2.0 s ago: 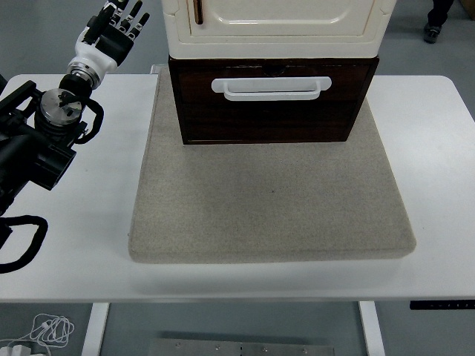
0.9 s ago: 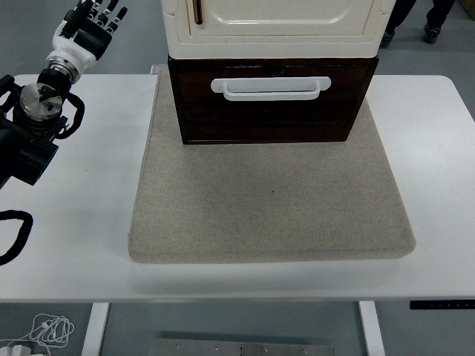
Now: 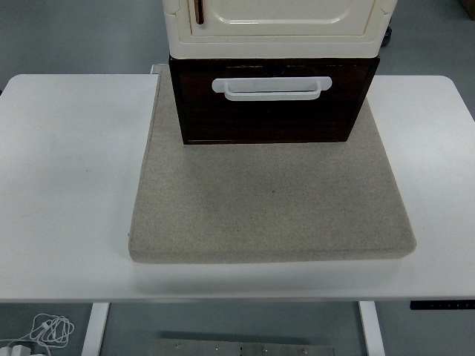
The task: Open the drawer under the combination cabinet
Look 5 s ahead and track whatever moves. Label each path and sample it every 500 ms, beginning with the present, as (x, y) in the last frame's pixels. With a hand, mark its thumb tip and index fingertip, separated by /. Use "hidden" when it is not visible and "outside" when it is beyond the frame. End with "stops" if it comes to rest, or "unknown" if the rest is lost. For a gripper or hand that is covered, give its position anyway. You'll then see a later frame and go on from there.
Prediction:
black and white robot hand: outside outside outside outside (330, 22)/(358, 9) (270, 105)/(313, 54) (248, 131)/(290, 79) (250, 126)/(285, 77) (252, 125)/(282, 73) (260, 133)/(289, 84) (262, 134)/(288, 84)

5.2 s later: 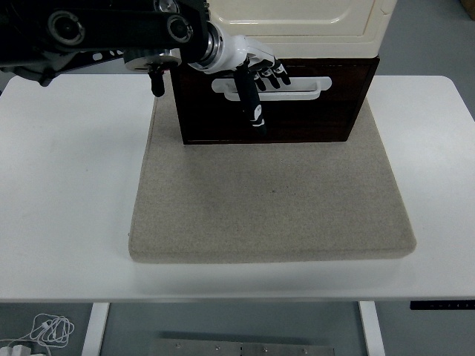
dark wooden drawer with white handle: (272, 83) (272, 84) (272, 84) (273, 87) (274, 90) (274, 93) (275, 96) (275, 99) stops
black and white robot hand: (263, 134)/(288, 84) (270, 136)/(294, 85) (271, 138)/(295, 89) (272, 143)/(299, 94) (274, 148)/(303, 101) (274, 153)/(306, 107) (274, 158)/(310, 114) (273, 162)/(312, 119) (274, 163)/(314, 121) (280, 162)/(320, 121) (277, 161)/(315, 118)

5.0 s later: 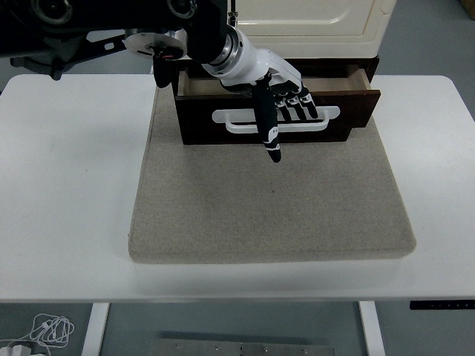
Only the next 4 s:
black and white robot hand: (277, 161)/(315, 117) (277, 166)/(317, 124) (282, 173)/(323, 131) (306, 159)/(356, 113) outside outside outside outside (76, 5)/(87, 0)

